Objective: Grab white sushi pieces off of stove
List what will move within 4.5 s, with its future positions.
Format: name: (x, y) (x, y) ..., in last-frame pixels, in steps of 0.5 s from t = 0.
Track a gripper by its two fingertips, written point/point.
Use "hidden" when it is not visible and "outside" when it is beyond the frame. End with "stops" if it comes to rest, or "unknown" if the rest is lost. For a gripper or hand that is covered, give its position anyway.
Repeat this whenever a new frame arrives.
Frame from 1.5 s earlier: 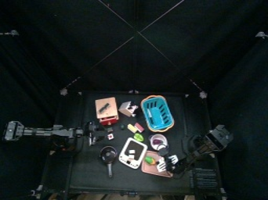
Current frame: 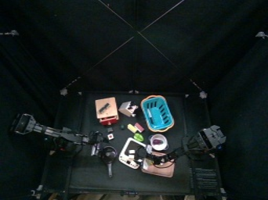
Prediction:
right gripper: (141, 164)/(145, 152) (140, 164)/(144, 152) (140, 162)/(143, 151) (139, 161)/(142, 149) (137, 161)/(139, 149) (134, 159)/(136, 149) stops

